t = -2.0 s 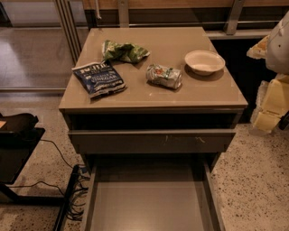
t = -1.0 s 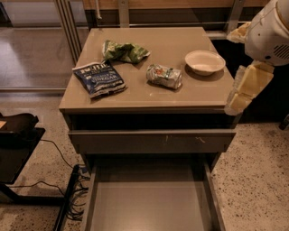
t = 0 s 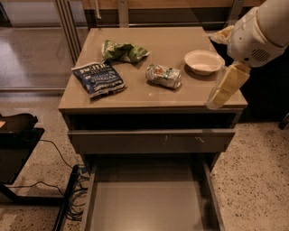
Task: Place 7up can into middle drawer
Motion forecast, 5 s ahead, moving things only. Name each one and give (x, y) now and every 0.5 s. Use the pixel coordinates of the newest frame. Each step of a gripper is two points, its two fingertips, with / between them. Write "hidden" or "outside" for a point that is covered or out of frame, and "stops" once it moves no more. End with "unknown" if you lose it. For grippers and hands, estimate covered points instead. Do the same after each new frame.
silver 7up can: (164, 76) (164, 76) (164, 76) (164, 76) (164, 76) (164, 76) (164, 76) (164, 76) (163, 76) (172, 80) (185, 85)
robot gripper with yellow fingers: (211, 106)/(211, 38) (194, 102)/(197, 40) (179, 97)/(185, 42) (168, 94)/(176, 44) (163, 95)/(173, 50) (161, 93)/(171, 57) (159, 85)/(167, 65) (160, 81)/(166, 67) (160, 81)/(165, 67) (169, 86)/(173, 69) (184, 93)/(186, 72)

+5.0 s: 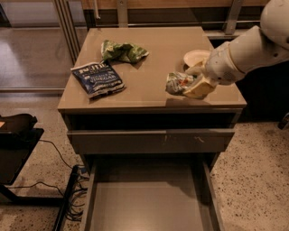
silver 7up can: (185, 85) (198, 108) (196, 142) (193, 145) (181, 152) (176, 160) (174, 163) (170, 169) (165, 175) (160, 178) (157, 181)
robot gripper with yellow fingers: (184, 93)/(186, 72) (197, 118)/(199, 93) (194, 153)/(197, 129) (191, 156)/(194, 131) (179, 162)/(183, 140) (173, 169)/(178, 149) (171, 172)/(177, 153) (166, 177)/(172, 160) (162, 182)/(169, 166) (157, 186)/(164, 170) (154, 189)/(161, 173)

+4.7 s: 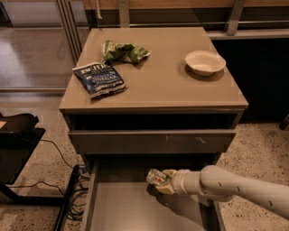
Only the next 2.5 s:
silver 7up can: (158, 179) (156, 181) (155, 182) (154, 183) stops
robot gripper with yellow fingers: (156, 187)/(163, 171) (153, 189)/(160, 174) (152, 190)/(159, 175) (151, 190)/(158, 175) (151, 195)/(160, 174) (151, 201)/(163, 171)

